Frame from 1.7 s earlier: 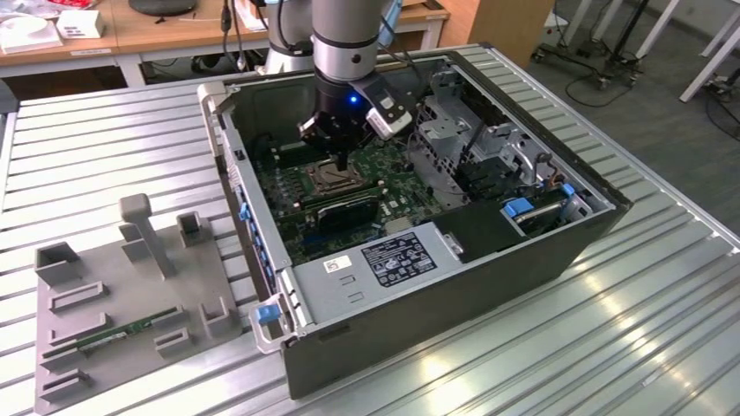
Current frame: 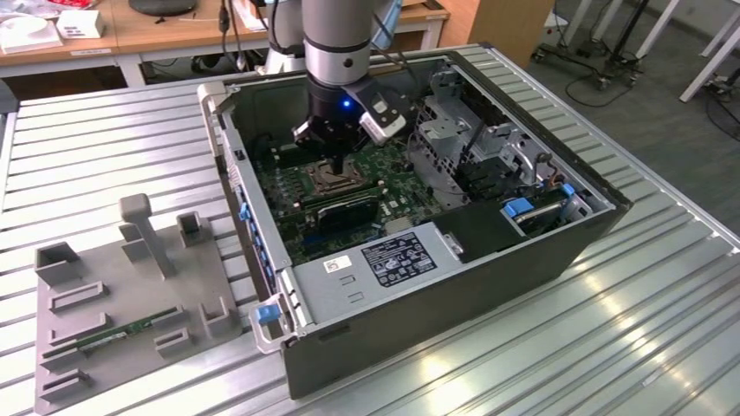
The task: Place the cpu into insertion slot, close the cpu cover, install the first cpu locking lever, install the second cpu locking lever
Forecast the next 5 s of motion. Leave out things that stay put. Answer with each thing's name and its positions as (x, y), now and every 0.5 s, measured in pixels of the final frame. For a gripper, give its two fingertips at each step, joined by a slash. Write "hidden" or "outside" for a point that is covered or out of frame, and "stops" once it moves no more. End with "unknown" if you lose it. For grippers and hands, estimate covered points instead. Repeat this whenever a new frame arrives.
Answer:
gripper: (337, 171)/(337, 172) (334, 173)/(334, 173) (332, 175)/(331, 175) (332, 175)/(331, 175) (331, 175)/(331, 175) (330, 177)/(329, 177) (327, 181)/(326, 181) (326, 185)/(325, 185) (325, 189)/(324, 189) stops

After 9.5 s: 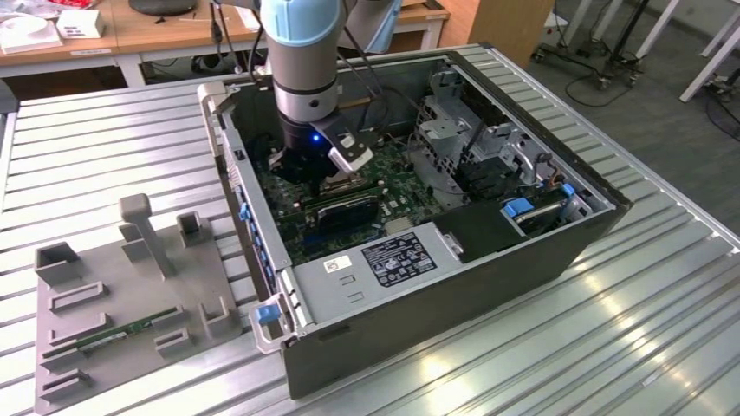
gripper: (315, 193)/(315, 193) (315, 193)/(315, 193) (315, 192)/(315, 193) (315, 190)/(314, 190) (315, 187)/(314, 187) (315, 187)/(315, 187) (318, 186)/(318, 186) (324, 185)/(324, 185) (331, 183)/(331, 183) (338, 180)/(337, 181) (337, 178)/(336, 178)

